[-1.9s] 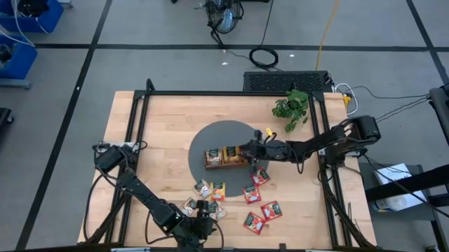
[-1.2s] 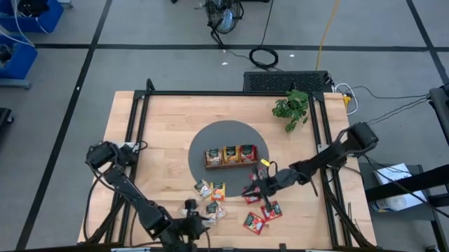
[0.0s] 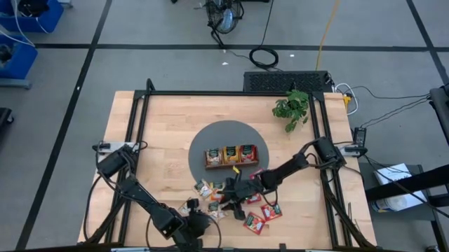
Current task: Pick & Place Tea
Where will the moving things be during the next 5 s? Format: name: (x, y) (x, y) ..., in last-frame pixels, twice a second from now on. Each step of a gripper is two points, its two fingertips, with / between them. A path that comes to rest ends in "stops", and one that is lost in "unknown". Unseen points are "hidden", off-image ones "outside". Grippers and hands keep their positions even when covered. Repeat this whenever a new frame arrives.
white tea packet: (213, 208) (216, 207) (218, 206) (219, 204) (220, 194) (217, 160) (213, 156) stops
robot's left gripper: (209, 218)/(209, 225) (210, 216)/(211, 223) (211, 216)/(211, 223) (209, 218)/(209, 225) (207, 222)/(207, 229) (205, 224)/(205, 231) (204, 227)/(204, 234) (203, 227)/(203, 234) (204, 230)/(204, 238) stops
robot's right gripper: (220, 209)/(219, 204) (221, 211)/(220, 206) (222, 210)/(222, 210) (222, 208)/(222, 208) (222, 189)/(222, 189) (218, 156)/(218, 156) (218, 153)/(218, 153) (220, 149)/(220, 149) (219, 157)/(219, 156) (219, 157)/(218, 152) (220, 161)/(219, 155)

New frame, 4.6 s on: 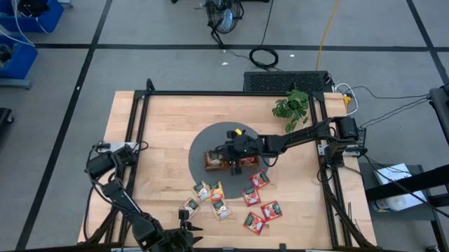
robot's left gripper: (204, 230)/(203, 238) (203, 232)/(202, 239) (216, 222)/(217, 230) (237, 203)/(237, 210) (241, 204)/(240, 209) (240, 208)/(240, 209) (245, 207)/(245, 209) (249, 211)/(249, 211) (251, 207)/(251, 207) (249, 210)/(249, 210) (248, 210)/(248, 211)
robot's right gripper: (217, 158)/(217, 151) (225, 162)/(224, 157) (259, 190)/(259, 190) (268, 190)/(268, 189) (269, 195)/(269, 195) (263, 197)/(263, 197) (258, 190)/(258, 190) (257, 185)/(257, 185) (256, 186)/(256, 182) (248, 188)/(249, 182) (250, 190)/(250, 185)

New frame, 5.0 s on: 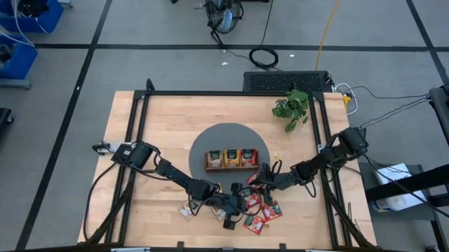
red tea packet: (252, 199) (253, 200) (254, 199) (254, 200) (253, 201) (250, 182) (252, 163) (248, 160) stops
red tea packet: (256, 181) (257, 184) (257, 188) (259, 192) (262, 192) stops
robot's left gripper: (248, 210)/(248, 211) (248, 203)/(248, 204) (249, 200)/(249, 200) (249, 201)/(249, 201) (248, 203)/(247, 207) (240, 209)/(239, 209) (221, 215)/(221, 217) (221, 214)/(221, 215) (220, 213)/(220, 215) (219, 214)/(218, 216) (211, 215)/(211, 217)
robot's right gripper: (250, 190)/(250, 185) (251, 195)/(251, 189) (255, 200)/(254, 194) (256, 195)/(256, 195) (256, 193)/(256, 193) (253, 178)/(253, 178) (249, 164)/(249, 164) (251, 159)/(251, 159) (249, 159)/(249, 159) (248, 164)/(248, 158) (247, 177)/(246, 169)

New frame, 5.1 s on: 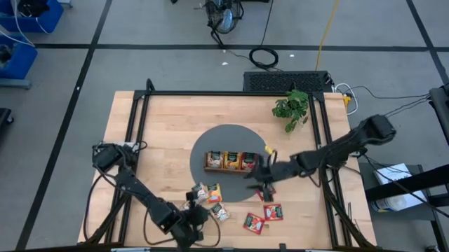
yellow tea packet: (214, 193) (214, 193) (214, 193) (217, 191) (218, 192) (221, 195) (226, 200) stops
robot's left gripper: (211, 211)/(211, 213) (212, 203)/(212, 205) (210, 200)/(210, 202) (214, 201)/(215, 203) (214, 202)/(215, 203) (214, 205)/(214, 206) (211, 207)/(211, 209) (216, 204)/(217, 211) (221, 198)/(223, 211) (222, 201)/(223, 206) (224, 201)/(224, 206)
robot's right gripper: (244, 187)/(243, 179) (231, 202)/(230, 196) (224, 204)/(223, 199) (224, 197)/(223, 192) (223, 196)/(223, 192) (223, 194)/(223, 194) (229, 194)/(229, 194) (238, 201)/(238, 201) stops

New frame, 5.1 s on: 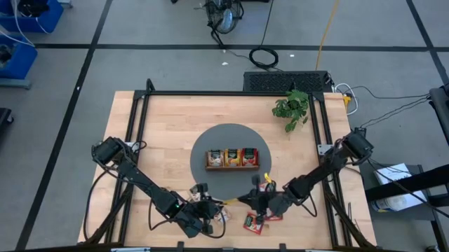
yellow tea packet: (229, 202) (228, 202) (224, 204) (220, 206) hidden hidden hidden (234, 174) (232, 158) stops
robot's left gripper: (224, 202)/(224, 206) (223, 205)/(223, 205) (223, 203)/(223, 203) (224, 202)/(224, 202) (226, 198)/(226, 198) (227, 200)/(227, 200) (227, 202)/(227, 204) (215, 209)/(215, 213) stops
robot's right gripper: (237, 199)/(237, 199) (236, 198)/(236, 197) (240, 199)/(240, 190) (237, 207)/(235, 198) (232, 205)/(231, 196) (231, 202)/(230, 196) (227, 199)/(227, 199) (229, 174)/(229, 174) (232, 158)/(232, 158) stops

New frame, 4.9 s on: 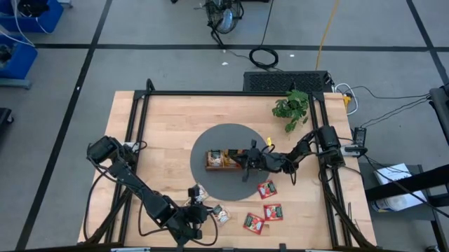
white tea packet: (220, 214) (220, 214) (220, 214) (220, 214) (220, 214) (220, 214) (220, 214) (220, 213) (220, 208) stops
robot's left gripper: (213, 209)/(214, 211) (213, 209)/(213, 211) (213, 209)/(213, 211) (214, 207)/(214, 210) (214, 208)/(214, 210) (214, 207)/(214, 210) (208, 219)/(208, 221) (217, 221)/(217, 223) (214, 211)/(214, 212) (212, 207)/(212, 209) (210, 205)/(211, 207)
robot's right gripper: (230, 155)/(230, 155) (230, 159)/(231, 154) (232, 156)/(234, 150) (229, 147)/(229, 146) (233, 148)/(233, 148) (230, 154)/(230, 154) (234, 197)/(234, 197) (235, 208)/(234, 208) (227, 207)/(227, 207) (225, 199)/(224, 199) (229, 201)/(228, 195)

